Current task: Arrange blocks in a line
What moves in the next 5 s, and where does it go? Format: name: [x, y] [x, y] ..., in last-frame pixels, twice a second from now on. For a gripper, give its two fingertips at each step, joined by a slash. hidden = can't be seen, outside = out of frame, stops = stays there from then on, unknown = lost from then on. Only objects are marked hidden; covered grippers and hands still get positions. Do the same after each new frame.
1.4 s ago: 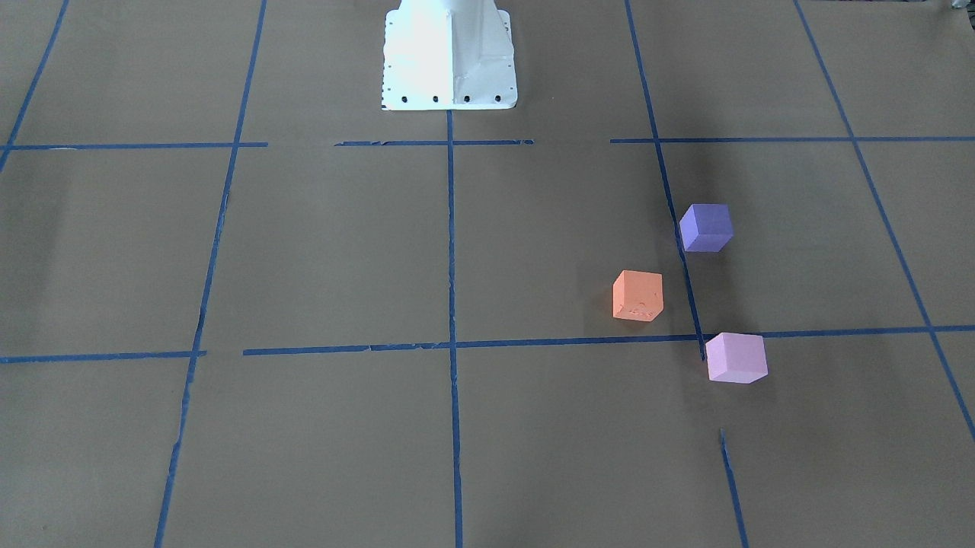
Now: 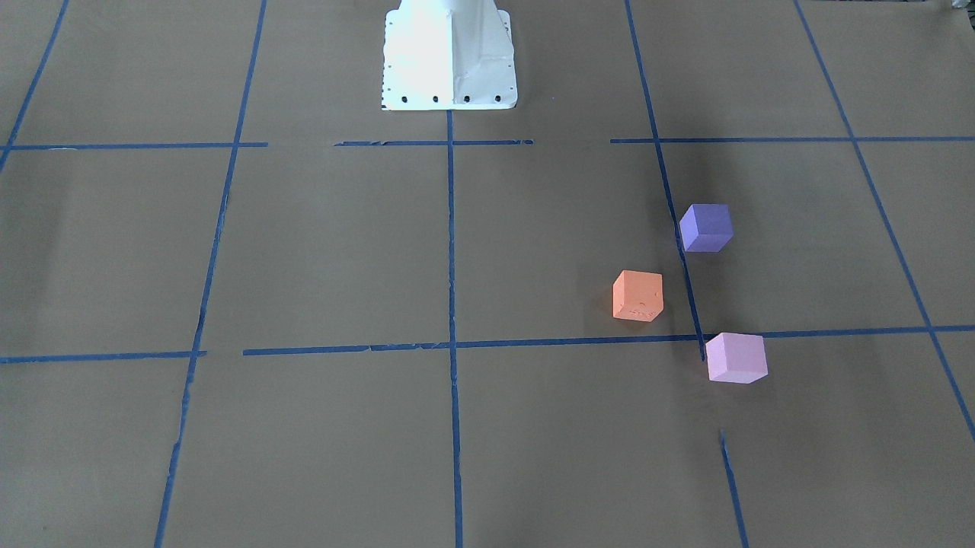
orange block: [638, 295] [638, 295] [638, 295] [638, 295] [638, 295] [638, 295] [638, 295] [638, 295] [638, 295] [639, 295] [686, 290]
robot's left gripper: outside [973, 228]/[917, 219] [830, 244]/[775, 236] [710, 257]/[655, 247] [686, 277]/[633, 270] [678, 287]/[626, 285] [667, 287]/[616, 284] [663, 288]/[613, 285] [663, 292]/[614, 290] [656, 294]/[614, 292] [662, 294]/[629, 291]

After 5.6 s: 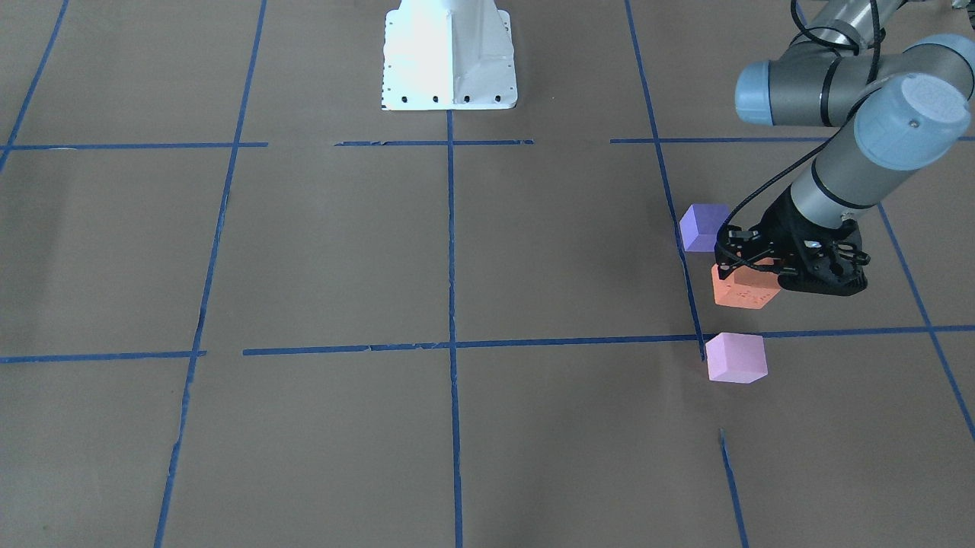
orange block: [745, 283] [755, 283] [756, 287] [744, 290] [730, 289] [726, 288] stops
robot's left gripper: [757, 279]/[721, 275] [772, 274]/[738, 271] [771, 285]/[738, 282] [756, 287]/[723, 285] [740, 285]/[709, 284] [738, 284]/[706, 283] [736, 284]/[705, 282] [735, 283]/[702, 282] [743, 282]/[696, 279] [747, 281]/[697, 278] [756, 278]/[704, 275]

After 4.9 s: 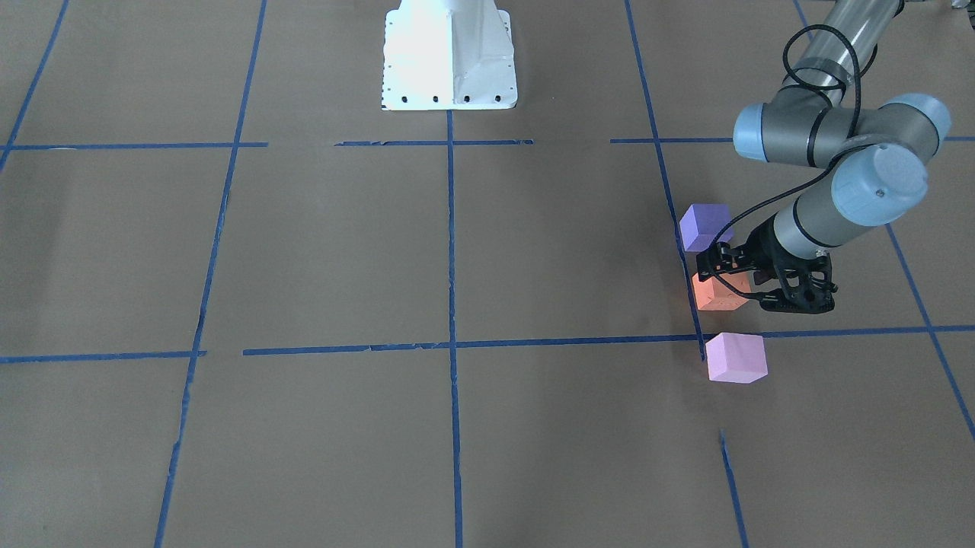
robot's left gripper: [753, 279]/[702, 275] [779, 273]/[725, 272] [840, 256]/[783, 257] [934, 239]/[874, 237] outside/[931, 219] outside outside outside stops

